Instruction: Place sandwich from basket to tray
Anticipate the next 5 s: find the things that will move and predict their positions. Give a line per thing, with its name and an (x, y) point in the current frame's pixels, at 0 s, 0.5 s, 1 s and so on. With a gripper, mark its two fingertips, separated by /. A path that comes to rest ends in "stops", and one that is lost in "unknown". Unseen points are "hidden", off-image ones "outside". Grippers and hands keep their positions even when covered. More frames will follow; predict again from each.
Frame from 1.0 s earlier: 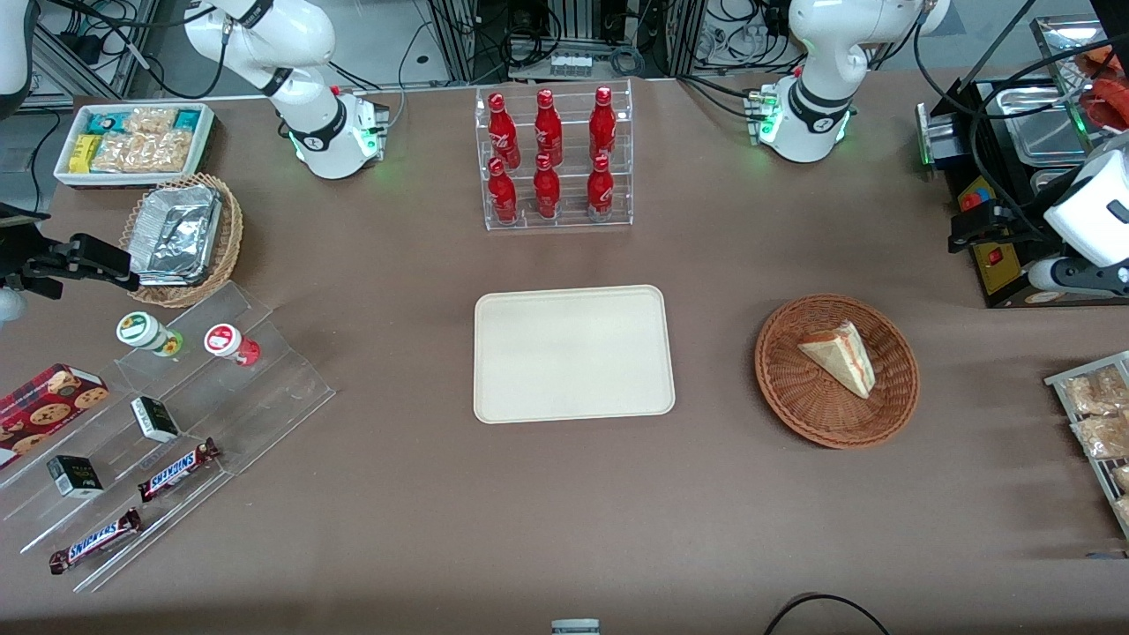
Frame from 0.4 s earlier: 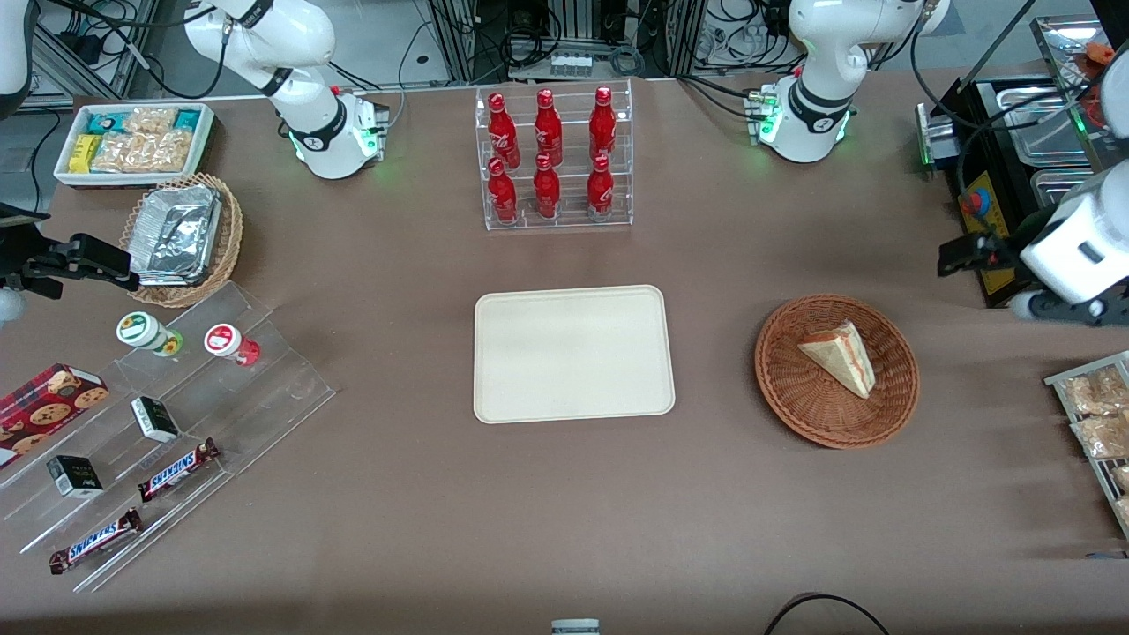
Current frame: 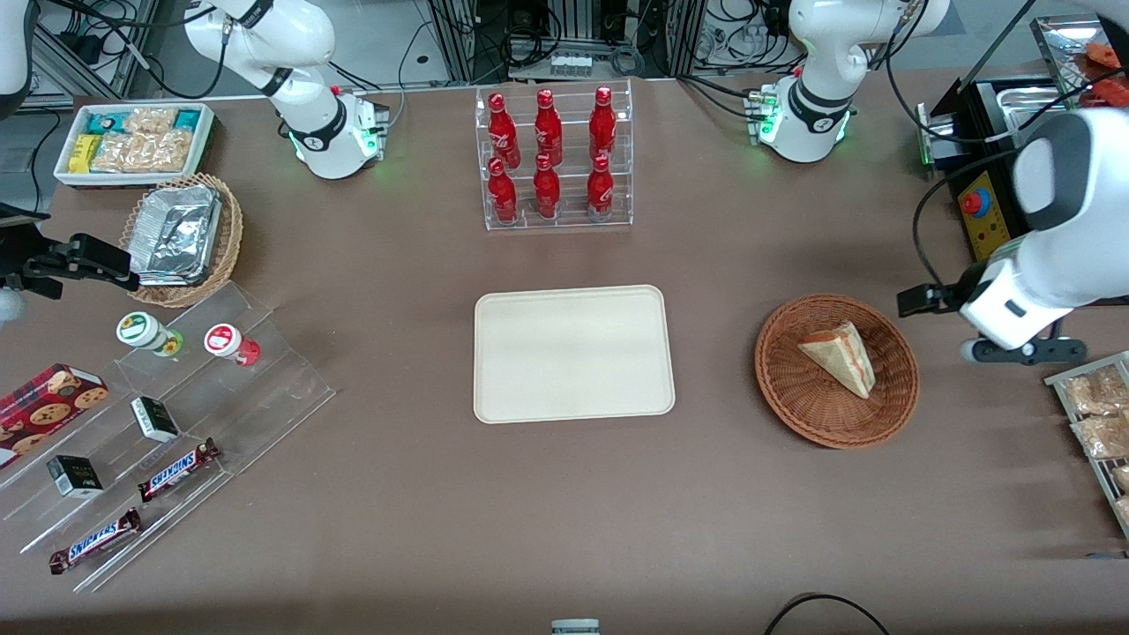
triangular sandwich: (840, 358) (840, 358) (840, 358) (840, 358) (840, 358) (840, 358) (822, 357) (780, 355) (737, 353) (655, 362) (596, 364)
gripper: (904, 309)/(966, 309) (881, 330)/(930, 309) (859, 341)/(898, 312) (846, 347)/(879, 316) (835, 352)/(866, 322) (827, 359)/(857, 330) (829, 354)/(845, 338) (822, 336)/(832, 329) (744, 322)/(753, 320) (648, 338)/(656, 337) (584, 339)/(592, 339)

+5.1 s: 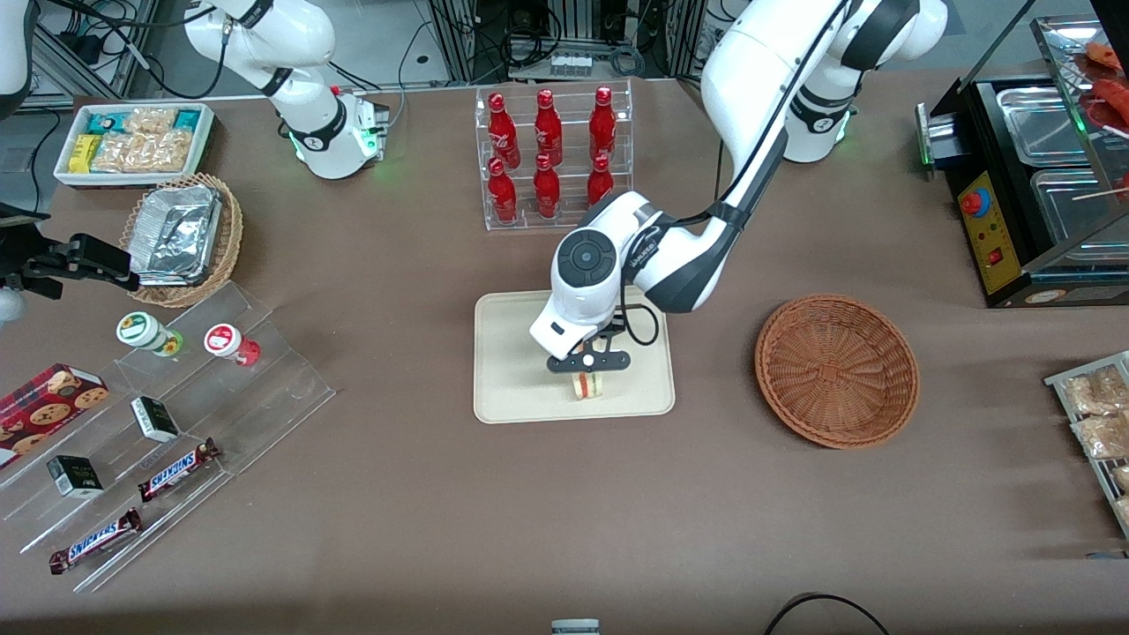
gripper: (581, 340)/(589, 340) (571, 336)/(579, 336) (564, 334)/(572, 333) (567, 335)/(575, 335) (569, 335)/(577, 334) (558, 334)/(588, 333) (550, 323)/(600, 322) (622, 325)/(678, 327) (713, 333)/(775, 339) (787, 313)/(849, 320) (822, 257)/(887, 263)

